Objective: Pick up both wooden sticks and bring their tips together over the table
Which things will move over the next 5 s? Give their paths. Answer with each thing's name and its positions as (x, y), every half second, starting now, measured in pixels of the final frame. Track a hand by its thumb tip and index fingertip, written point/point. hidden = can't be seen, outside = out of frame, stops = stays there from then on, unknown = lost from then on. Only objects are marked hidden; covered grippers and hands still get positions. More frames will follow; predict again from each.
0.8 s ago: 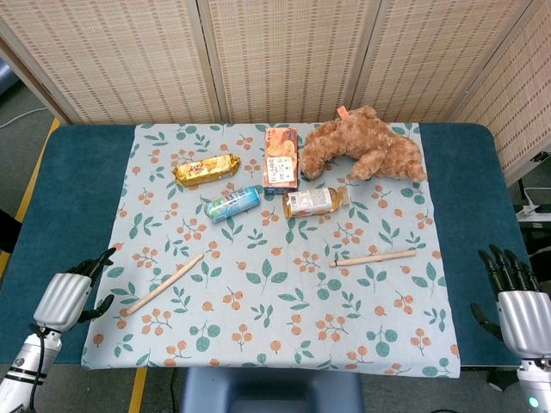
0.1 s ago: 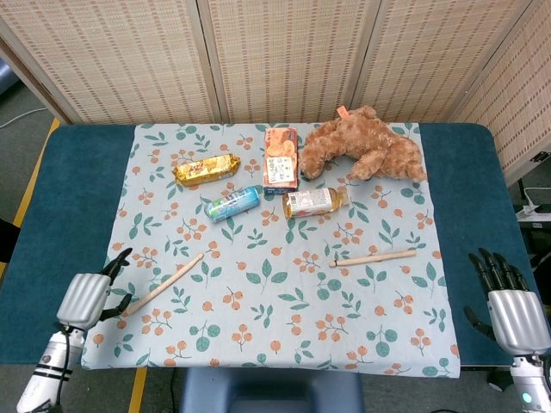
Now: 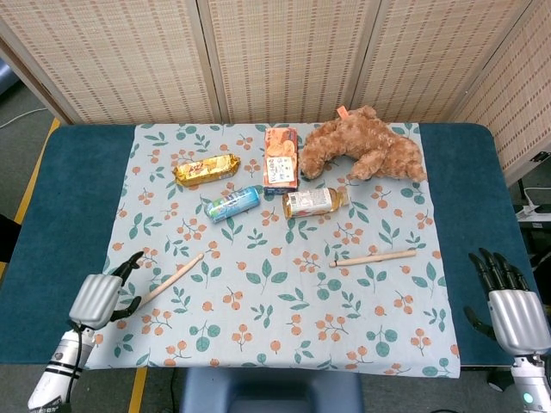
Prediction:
wooden stick: (165, 284) (165, 284) (166, 285) (167, 290) (166, 294) (158, 280) (142, 254) (129, 227) (128, 218) stops
left robot hand: (139, 298)/(142, 252) (159, 299)/(162, 258) (174, 300)/(177, 263) (171, 300)/(173, 269) (170, 299)/(170, 277) (162, 283)/(160, 265) (147, 257)/(142, 242) (135, 229)/(131, 216) (134, 220)/(130, 209) stops
right robot hand: (466, 307)/(470, 254) (468, 308)/(472, 254) (469, 308)/(474, 254) (467, 309)/(470, 255) (467, 310)/(470, 256) (462, 305)/(463, 256) (450, 298)/(447, 256) (430, 278)/(422, 247) (396, 270)/(388, 247) (389, 264)/(381, 247) (391, 259)/(385, 246)

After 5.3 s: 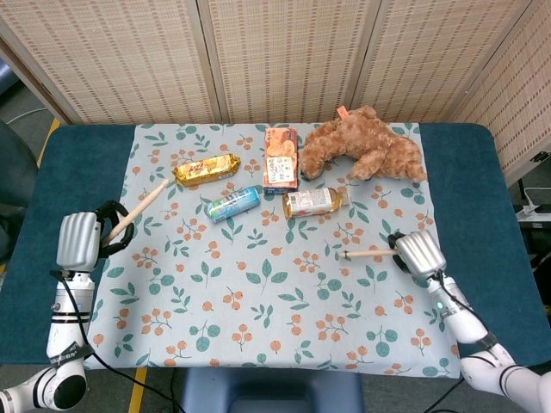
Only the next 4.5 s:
wooden stick: (125, 222) (120, 208) (157, 198) (187, 211) (207, 233) (214, 244) (192, 246) (160, 253) (156, 262) (159, 254)
wooden stick: (386, 252) (368, 242) (343, 225) (331, 212) (312, 211) (306, 213) (329, 215) (375, 225) (391, 236) (387, 247)
left robot hand: (131, 225)/(127, 213) (126, 211)/(121, 201) (163, 200)/(158, 188) (191, 215)/(187, 203) (211, 239)/(209, 224) (221, 251)/(219, 237) (202, 249)/(199, 239) (167, 252)/(164, 240) (153, 269)/(152, 248) (139, 276)/(141, 236)
right robot hand: (394, 256)/(390, 244) (378, 246)/(375, 233) (351, 229)/(350, 217) (327, 218)/(326, 206) (309, 218)/(308, 206) (302, 219)/(300, 207) (328, 222)/(326, 210) (379, 230)/(378, 219) (401, 242)/(399, 222) (411, 253)/(406, 212)

